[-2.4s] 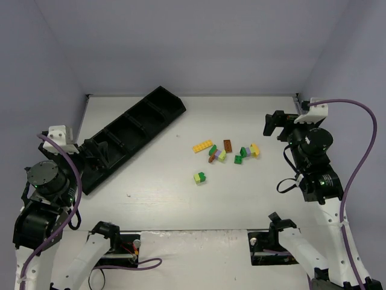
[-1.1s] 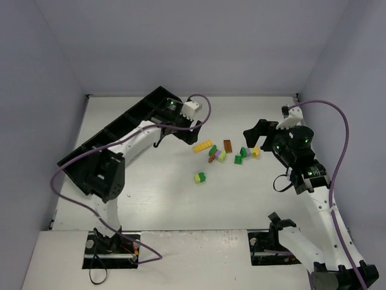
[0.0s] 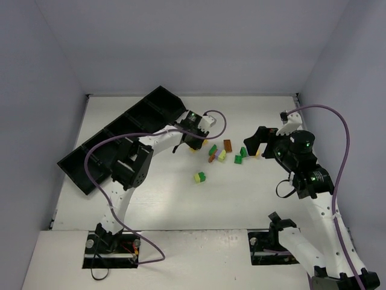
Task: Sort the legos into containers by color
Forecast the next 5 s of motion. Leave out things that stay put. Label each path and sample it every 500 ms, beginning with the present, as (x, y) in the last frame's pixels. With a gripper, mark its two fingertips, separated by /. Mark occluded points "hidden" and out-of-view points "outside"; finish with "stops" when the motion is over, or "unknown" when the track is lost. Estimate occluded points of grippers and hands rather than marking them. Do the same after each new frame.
long yellow lego plate: (199, 146) hidden hidden hidden (89, 174) (89, 174) (89, 174) hidden hidden hidden hidden
robot's left gripper: (198, 145)/(200, 146) (142, 125)/(145, 125) (86, 163)/(89, 160) (80, 172)/(85, 167) (78, 167)/(87, 156) (111, 136)/(127, 130) (122, 134)/(139, 131) (121, 137)/(138, 134) (128, 138)/(145, 136) (170, 125)/(185, 125) (192, 130)/(204, 131)
robot's right gripper: (245, 141)/(265, 140) (243, 140)/(262, 140) (235, 143)/(253, 142) (235, 145)/(254, 143) (237, 145)/(255, 144) (232, 143)/(246, 144) (223, 143)/(233, 144) (223, 147)/(231, 148) (227, 147)/(231, 147) (210, 131)/(215, 130) (203, 139)/(207, 137)

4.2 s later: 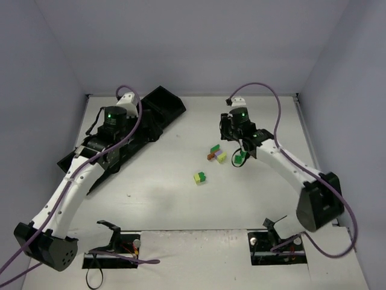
brown lego plate: hidden hidden hidden hidden (191, 136) (135, 143) (105, 148) (102, 151) (98, 153) stops
robot's left gripper: (145, 133)/(161, 132) (186, 128)/(200, 130) (197, 131)/(207, 132) (207, 133)/(207, 133) (185, 128)/(186, 128) (109, 135)/(109, 134) (101, 145)/(108, 142) (129, 137)/(141, 136) (184, 164)/(193, 173) (193, 171)/(200, 180) (197, 172)/(200, 177)
robot's right gripper: (222, 132)/(227, 131) (203, 140)/(207, 138) (203, 139)/(208, 136) (202, 140)/(207, 137) (196, 145)/(215, 134) (200, 152)/(219, 143) (201, 161)/(219, 154) (204, 161)/(221, 155) (221, 154)/(239, 153) (223, 158)/(241, 157) (224, 158)/(242, 157)

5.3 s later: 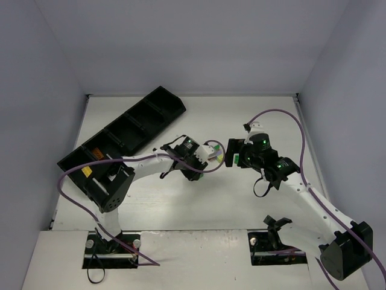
small lime lego brick: hidden hidden hidden (200, 153) (201, 151) (198, 150) (174, 146) (150, 141) (133, 138) hidden hidden
small green lego brick: (200, 175) (200, 155) (203, 151) (204, 150) (205, 150) (206, 149) (212, 147) (217, 145) (221, 143) hidden (217, 144)
robot's left gripper: (196, 174)/(198, 177) (195, 156)/(198, 159) (199, 152)/(201, 156) (201, 152)/(204, 155) (201, 149)/(204, 153) (201, 148)/(204, 152) (189, 152)/(192, 155) (136, 120)/(140, 119) (125, 132)/(136, 131) (173, 124)/(187, 126) (203, 139)/(214, 142)
robot's right gripper: (224, 158)/(242, 157) (218, 144)/(235, 143) (204, 143)/(219, 143) (200, 143)/(213, 143) (202, 147)/(210, 147) (203, 146)/(206, 146) (210, 136)/(214, 136) (219, 139)/(224, 139) (220, 139)/(225, 139) (218, 145)/(222, 142) (212, 147)/(216, 142)

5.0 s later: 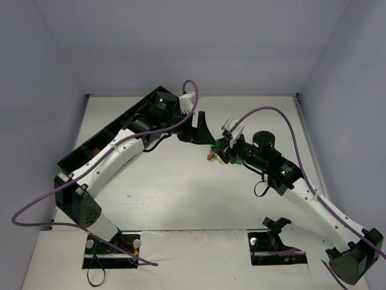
small green lego brick: (217, 144) (217, 144) hidden (158, 119) (151, 118) (153, 122) stops
robot's left gripper: (202, 139)/(214, 141) (211, 143)/(220, 145) (218, 146)/(219, 146) (169, 121)/(171, 121) (148, 113)/(150, 113) (142, 111)/(155, 111) (198, 131)/(211, 135) (227, 154)/(240, 158) (233, 157)/(244, 161) (230, 157)/(234, 159) (189, 111)/(193, 111)
robot's right gripper: (213, 147)/(216, 142) (211, 148)/(215, 143) (210, 151)/(216, 141) (216, 144)/(233, 133) (221, 145)/(238, 138) (225, 145)/(241, 142) (251, 143)/(264, 146) (267, 149)/(279, 157) (265, 151)/(277, 159) (265, 151)/(276, 159) (261, 152)/(273, 159)

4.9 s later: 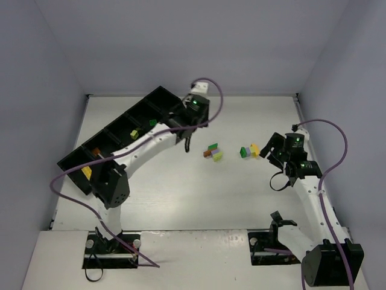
green, brown and lilac lego stack: (212, 150) (212, 150) (212, 150) (212, 150) (212, 150) (212, 150) (210, 151) (205, 152) (191, 152) stops
robot's left gripper: (200, 116)/(204, 117) (152, 118)/(156, 118) (146, 114)/(158, 114) (138, 116)/(154, 114) (134, 145)/(150, 142) (134, 149)/(150, 147) (135, 151)/(151, 149) (148, 150)/(162, 148) (172, 145)/(184, 143) (181, 149)/(193, 147) (190, 146)/(193, 145)
robot's right gripper: (262, 152)/(274, 159) (251, 153)/(263, 157) (229, 152)/(243, 153) (212, 155)/(227, 152) (209, 155)/(223, 150) (209, 155)/(220, 149) (210, 155)/(216, 151) (203, 157)/(209, 151) (189, 157)/(194, 149) stops

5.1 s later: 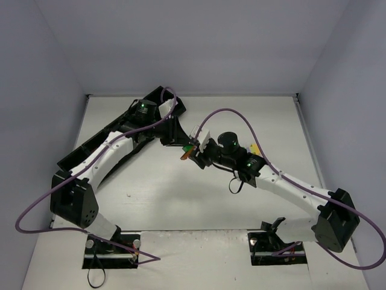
green, brown and lilac lego stack: (189, 150) (186, 147) (180, 143) (172, 144) (168, 147) (169, 144) (172, 140) (179, 138) (186, 140) stops
robot's left gripper: (191, 145)/(193, 145) (188, 144)/(190, 144) (181, 137)/(184, 136) (170, 140)/(173, 139) (166, 142)/(169, 142) (167, 137)/(169, 137) (170, 133)/(172, 134) (179, 131)/(181, 134) (186, 135)/(188, 138) stops
robot's right gripper: (189, 156)/(193, 147) (190, 156)/(195, 148) (194, 162)/(199, 153) (192, 172)/(197, 166) (192, 174)/(198, 169) (187, 168)/(197, 158) (190, 144)/(197, 131) (186, 147)/(189, 132) (183, 147)/(184, 136) (183, 147)/(184, 138) (183, 147)/(184, 141)

